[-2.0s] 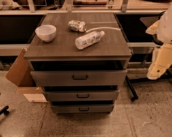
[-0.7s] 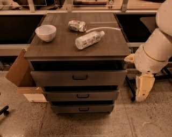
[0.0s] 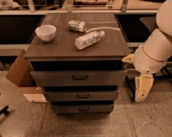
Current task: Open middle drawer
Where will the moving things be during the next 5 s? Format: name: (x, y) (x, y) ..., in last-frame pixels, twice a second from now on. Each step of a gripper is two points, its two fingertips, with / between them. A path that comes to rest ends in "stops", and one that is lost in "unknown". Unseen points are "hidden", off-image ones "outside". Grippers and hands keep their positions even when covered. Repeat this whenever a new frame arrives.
robot gripper: (123, 60)/(137, 101) (115, 67)/(132, 106) (109, 77)/(126, 116) (105, 86)/(119, 124) (107, 89)/(120, 124) (107, 91)/(118, 124) (104, 97)/(114, 125) (104, 95)/(114, 123) (104, 93)/(113, 121) (102, 91)/(111, 117) (101, 89)/(108, 114)

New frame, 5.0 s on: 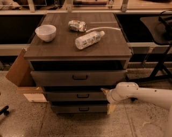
gray drawer with black handle: (81, 94) (81, 94) (81, 96) (81, 98) (81, 100) (81, 101) (81, 102) stops
robot gripper: (101, 89)/(108, 114) (100, 87)/(106, 112) (100, 90)/(104, 111) (99, 95)/(102, 110) (99, 100)/(100, 110) (99, 101)/(100, 111) (98, 105)/(99, 115) (97, 105)/(99, 116) (96, 105)/(99, 119) (96, 102)/(103, 125) (95, 104)/(102, 126)

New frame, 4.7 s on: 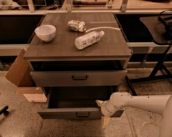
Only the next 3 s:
gray drawer with black handle: (81, 103) (81, 103) (81, 105) (81, 108) stops
robot gripper: (96, 101)/(104, 128) (95, 105)/(101, 126) (96, 110)/(98, 123) (96, 114)/(98, 124) (96, 115)/(98, 125) (96, 113)/(100, 129) (96, 106)/(106, 136)

